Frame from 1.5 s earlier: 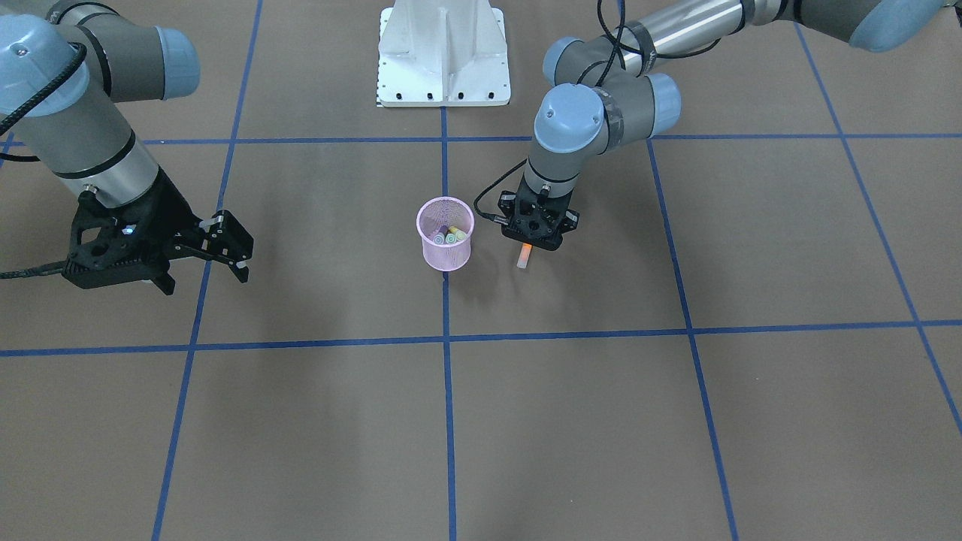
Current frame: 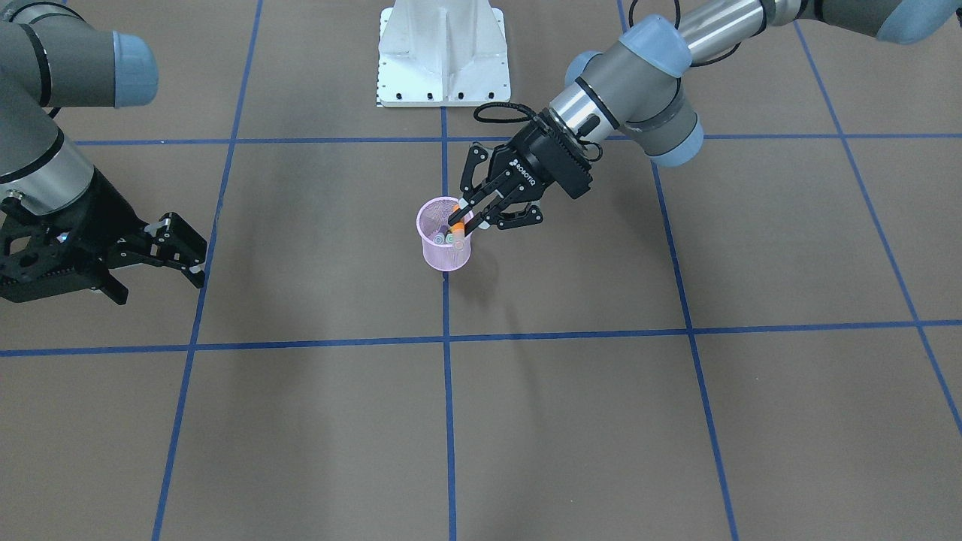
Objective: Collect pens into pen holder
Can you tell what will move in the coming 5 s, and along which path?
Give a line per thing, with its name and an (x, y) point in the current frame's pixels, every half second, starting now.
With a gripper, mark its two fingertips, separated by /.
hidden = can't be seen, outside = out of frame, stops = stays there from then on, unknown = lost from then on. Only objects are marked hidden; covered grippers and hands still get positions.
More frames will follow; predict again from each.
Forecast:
orange pen: (458, 224) (453, 225) (447, 226) (441, 227) (440, 236) stops
robot's left gripper: (459, 233)/(451, 224) (448, 236)/(440, 227) (444, 230)/(436, 221) (441, 227)/(431, 215) (464, 236)/(427, 191) (583, 275)/(541, 238) (742, 287)/(696, 255) (907, 299)/(850, 268) outside outside outside
robot's right gripper: (202, 284)/(130, 299) (193, 284)/(121, 300) (192, 285)/(120, 300) (189, 286)/(116, 301) (158, 299)/(83, 316) (46, 325)/outside outside outside outside outside outside

